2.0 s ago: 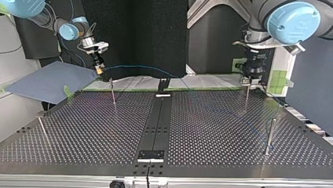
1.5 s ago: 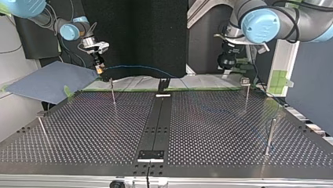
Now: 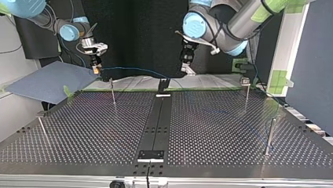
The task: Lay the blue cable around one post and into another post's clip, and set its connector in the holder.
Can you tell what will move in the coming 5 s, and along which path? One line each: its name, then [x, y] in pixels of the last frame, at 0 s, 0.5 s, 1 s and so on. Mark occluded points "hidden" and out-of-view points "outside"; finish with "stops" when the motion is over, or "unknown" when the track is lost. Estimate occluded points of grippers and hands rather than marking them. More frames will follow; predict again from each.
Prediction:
robot's left gripper: [184, 67] [166, 71] [149, 72] [125, 65] [120, 66] [129, 64] [133, 60] [142, 57] [151, 48] [150, 46] [146, 52]

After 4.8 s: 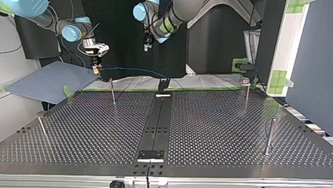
robot's left gripper: [148, 49] [144, 56] [144, 62] [143, 64] [142, 68] stops

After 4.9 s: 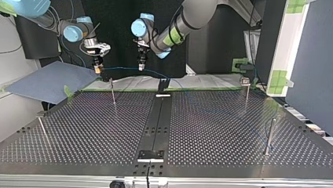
blue cable: [210, 109] [211, 109] [211, 109] [211, 109] [210, 109] [208, 109] [206, 108] [203, 107] [201, 107] stops
robot's left gripper: [141, 69] [143, 70] [143, 71] [143, 71] [143, 71] [138, 69] [135, 69] [128, 70] [124, 72] [123, 74] [122, 74]
robot's right gripper: [100, 70] [100, 70] [100, 70] [100, 70] [100, 70] [97, 70] [90, 72] [85, 72] [82, 73] [78, 77] [78, 78]

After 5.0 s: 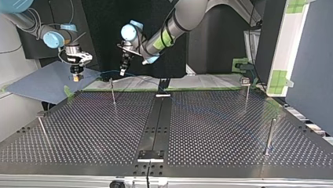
robot's left gripper: [122, 74] [123, 75] [123, 80] [125, 84] [124, 82] [124, 83] [124, 83] [125, 81] [127, 81] [126, 77] [121, 77]

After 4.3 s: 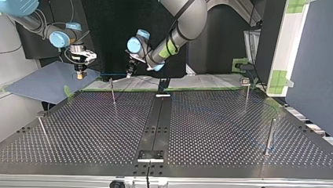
robot's left gripper: [128, 77] [121, 77] [119, 79] [119, 80] [120, 77] [118, 77] [120, 77] [121, 79] [121, 79] [124, 82] [123, 83]
robot's right gripper: [82, 75] [79, 76] [77, 77] [76, 79] [77, 79] [76, 78] [74, 80] [73, 82] [75, 83] stops

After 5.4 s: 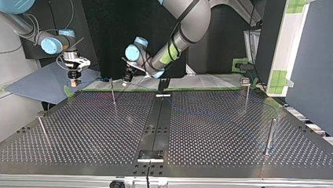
robot's left gripper: [124, 85] [126, 86] [124, 84] [126, 83] [123, 79] [129, 68] [123, 69] [122, 70] stops

